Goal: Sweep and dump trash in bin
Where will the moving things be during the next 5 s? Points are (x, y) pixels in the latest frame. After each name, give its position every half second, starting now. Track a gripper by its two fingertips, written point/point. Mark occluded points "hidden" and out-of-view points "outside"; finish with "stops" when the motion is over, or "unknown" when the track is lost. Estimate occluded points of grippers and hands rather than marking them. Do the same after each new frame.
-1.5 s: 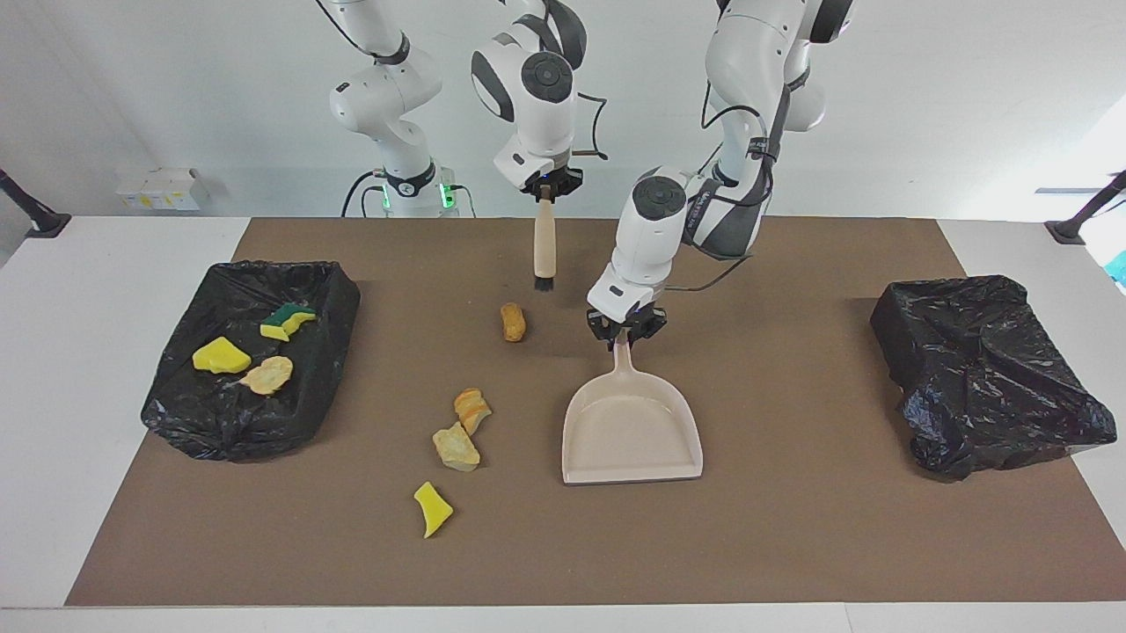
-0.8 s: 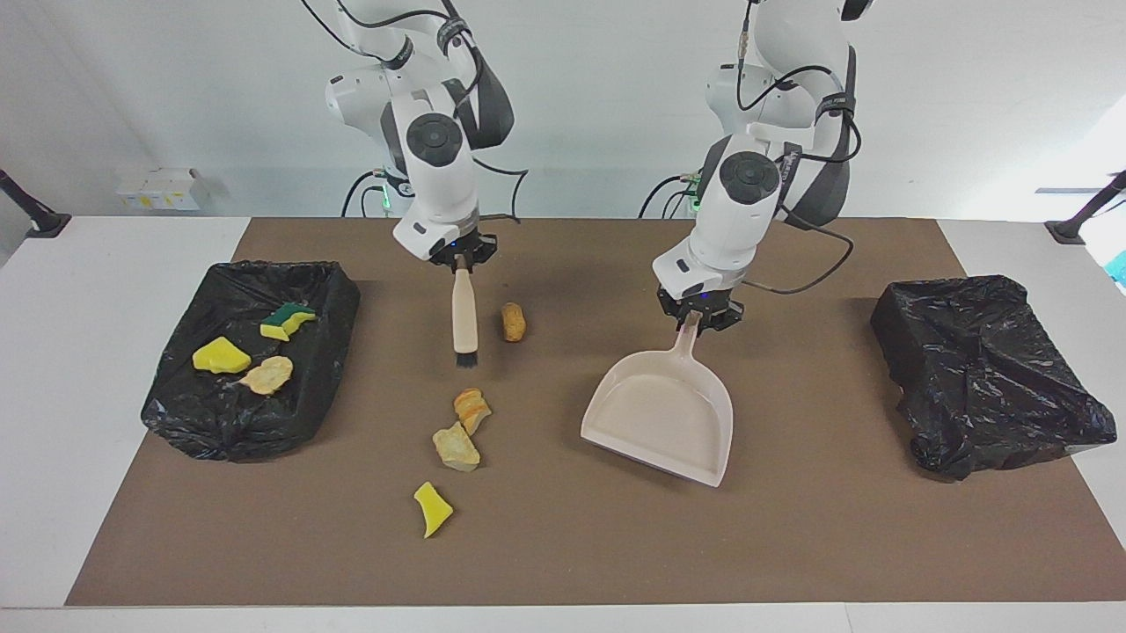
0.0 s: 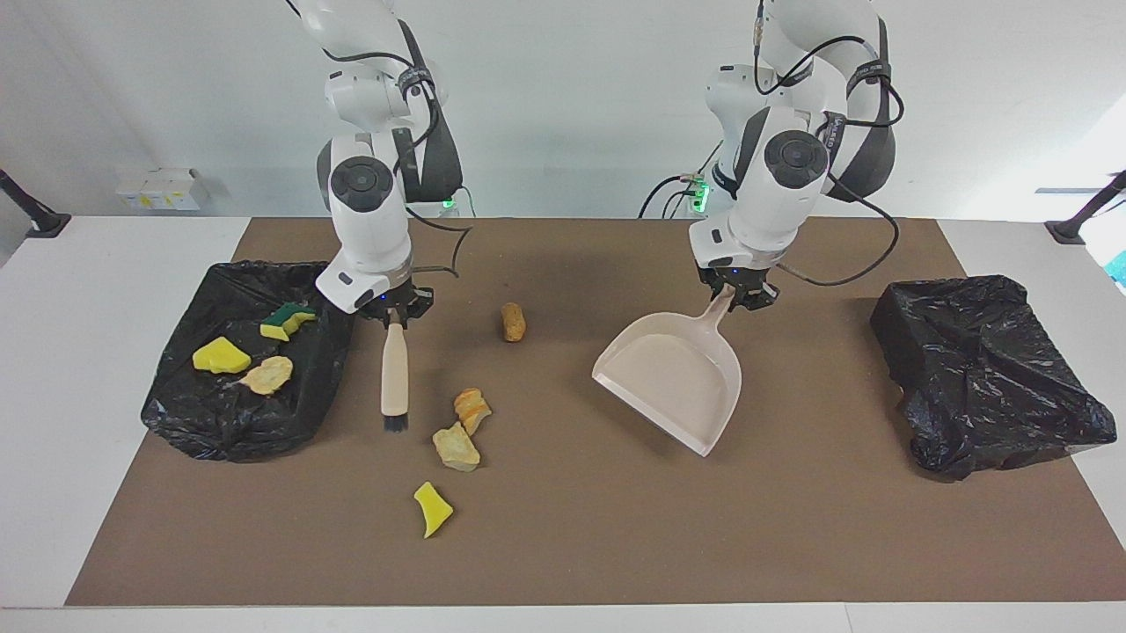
beige hand brush: (394, 371) (393, 425) (392, 479) (422, 467) (510, 425) (570, 386) (598, 355) (621, 327) (559, 299) (500, 291) (494, 279)
pale bread chunk: (456, 447) (456, 447) (456, 447) (457, 447) (530, 411) (583, 373) (596, 362) stops
yellow-green sponge piece: (431, 508) (431, 508) (431, 508) (450, 498) (537, 451) (600, 413) (622, 392) (637, 375) (640, 368) stops
robot's left gripper: (732, 301)/(745, 312) (730, 302)/(743, 313) (722, 304)/(733, 315) (727, 314)/(737, 326) (738, 321)/(748, 333) (742, 322)/(751, 335) (742, 323)/(751, 335) (743, 323)/(752, 336) stops
robot's right gripper: (372, 370)/(387, 369) (367, 426)/(382, 424) (384, 429)/(399, 426) (421, 411)/(435, 408) (487, 379)/(500, 375) (556, 337)/(568, 332) (601, 298)/(612, 293) (580, 262)/(593, 259) (536, 251)/(548, 253) (508, 235)/(520, 239) (502, 234)/(512, 237)

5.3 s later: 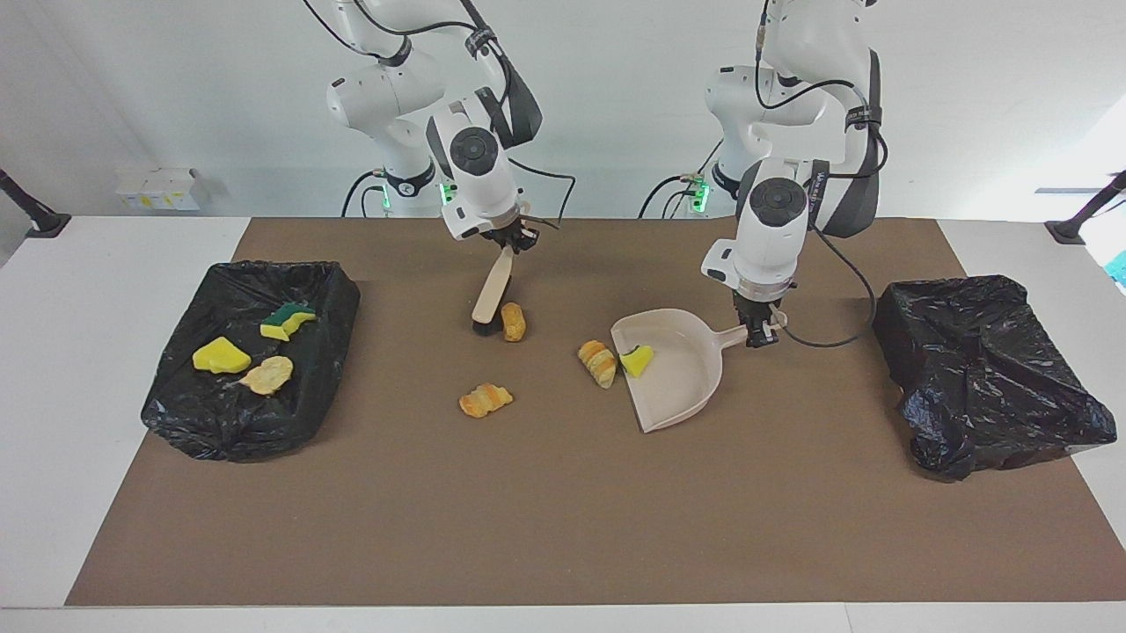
beige hand brush: (494, 285) (501, 304) (543, 342) (494, 340) (457, 344) (427, 356) (466, 357) (507, 355) (557, 353) (633, 355) (635, 352)
brown oval nugget: (512, 322) (521, 327) (569, 361) (566, 362) (566, 362) (566, 362) (566, 362) (566, 362) (592, 352) (644, 331) (644, 330)
orange croissant piece: (486, 401) (486, 401) (486, 401) (486, 401) (486, 401) (486, 401) (511, 388) (532, 377) (579, 374) (657, 378) (663, 378)
pale bread chunk: (598, 362) (598, 362) (598, 362) (598, 362) (598, 362) (598, 362) (598, 362) (598, 362) (622, 362) (679, 362) (683, 362)
yellow-green sponge piece: (637, 359) (637, 359) (637, 359) (637, 359) (637, 359) (637, 359) (637, 359) (637, 359) (655, 359) (702, 360) (706, 361)
robot's right gripper: (508, 251)/(519, 254) (544, 292)/(555, 295) (552, 295)/(564, 298) (470, 293)/(482, 294) (410, 307)/(423, 306) (414, 316)/(426, 315) (456, 317)/(469, 316) (529, 310)/(541, 309) (588, 311)/(600, 310) (638, 316)/(651, 316) (634, 311)/(647, 311)

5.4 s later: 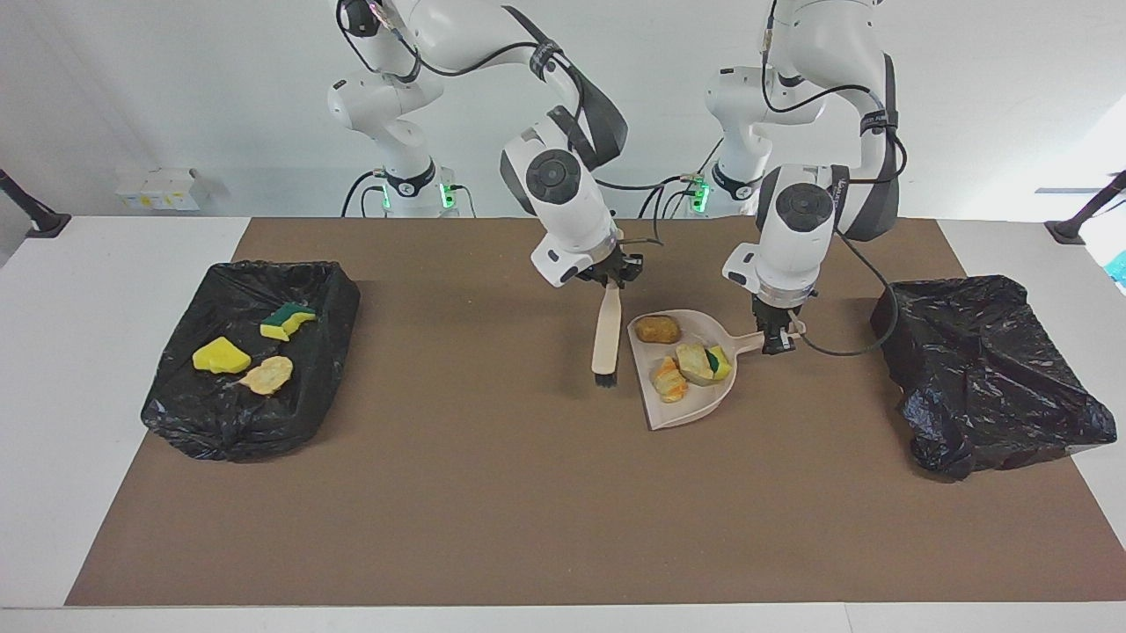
beige hand brush: (607, 332) (601, 284) (598, 255) stops
beige dustpan: (686, 366) (748, 359) (827, 350) (917, 338) (987, 332) (1049, 333) (1081, 331) (1093, 333) (1104, 329) (1069, 338) (967, 361)
brown oval nugget: (656, 329) (718, 319) (791, 309) (868, 299) (929, 295) (985, 301) (985, 309) (932, 324) (931, 324) (931, 324) hidden
orange croissant piece: (669, 378) (725, 373) (803, 365) (897, 354) (969, 348) (1029, 350) (1024, 358) (977, 373) (978, 373) (978, 373) hidden
pale bread chunk: (695, 362) (756, 358) (835, 350) (926, 336) (996, 327) (1053, 326) (1045, 330) (993, 343) (1003, 347) stops
yellow-green sponge piece: (718, 362) (781, 360) (862, 352) (955, 336) (1027, 325) (1086, 320) (1078, 322) (1030, 338) (1037, 355) hidden (1038, 359)
robot's left gripper: (772, 341)/(777, 355) (841, 354)/(844, 368) (909, 336)/(915, 351) (1028, 298)/(1041, 312) (1124, 285)/outside outside outside outside outside outside (1050, 294)/(1067, 308)
robot's right gripper: (598, 275)/(611, 275) (580, 228)/(593, 228) (594, 217)/(605, 217) (589, 221)/(600, 220) (586, 233)/(597, 233) (571, 245)/(612, 244) (539, 261)/(588, 255) (470, 279)/(524, 267) (363, 290)/(425, 277) (280, 278)/(344, 263) (252, 262)/(319, 249)

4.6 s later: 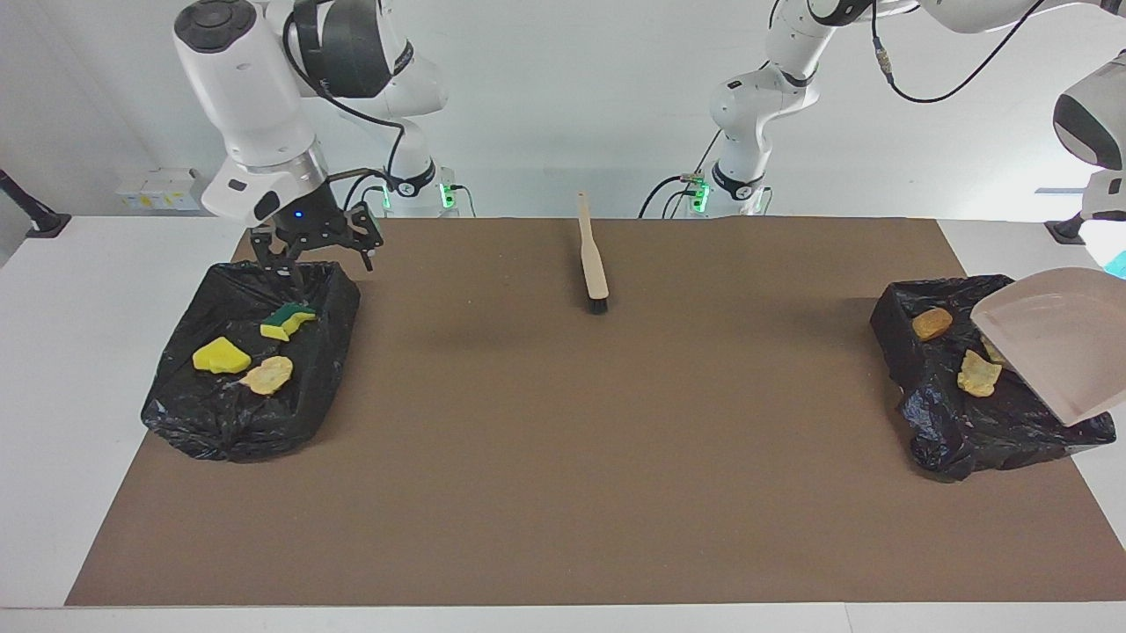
beige dustpan: (1064, 339) (954, 364) (857, 388) (772, 399) (682, 424) (659, 430) (617, 435) (607, 443) stops
robot's left gripper: outside (1035, 297)/(1053, 310) (882, 319)/(900, 329) (770, 326)/(788, 333) (675, 339)/(692, 342) (626, 348)/(642, 349) (592, 363)/(608, 363) (594, 367)/(609, 367) (595, 355)/(630, 355) (688, 349)/(741, 346) (797, 271)/(855, 275)
robot's right gripper: (268, 277)/(333, 261) (254, 259)/(321, 247) (258, 229)/(324, 229) (249, 222)/(313, 224) (247, 208)/(312, 211) (253, 206)/(316, 210) (248, 205)/(312, 210) (242, 205)/(304, 210) (254, 206)/(317, 210) (261, 220)/(324, 224) (255, 219)/(318, 224)

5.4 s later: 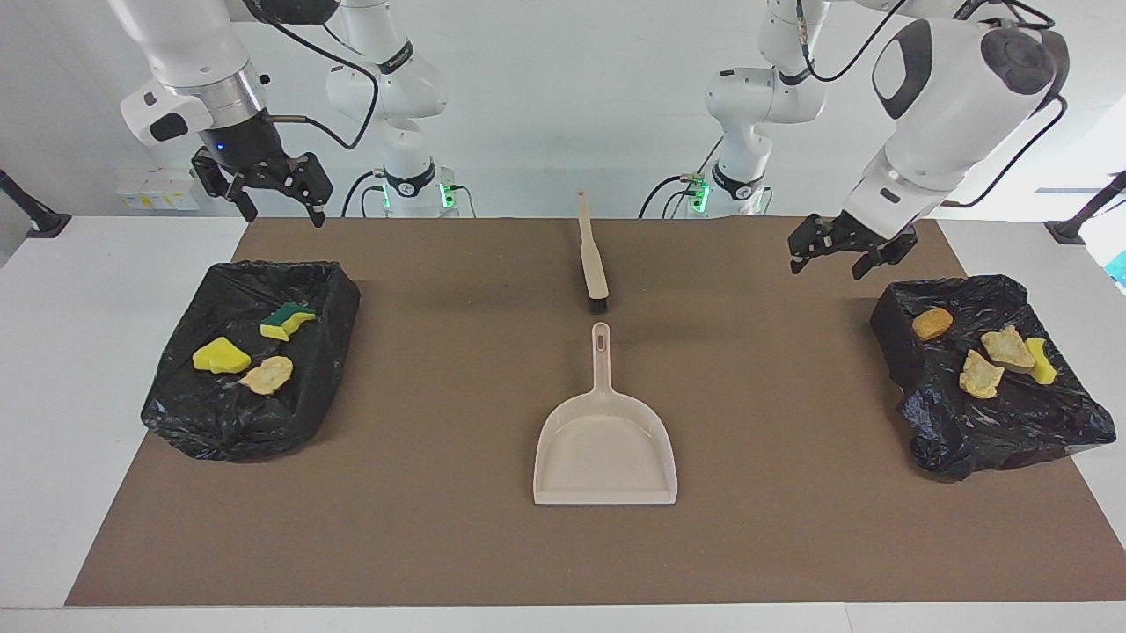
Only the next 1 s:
robot's left gripper: (833, 208)/(895, 212) (844, 198)/(906, 201) (858, 206)/(920, 207)

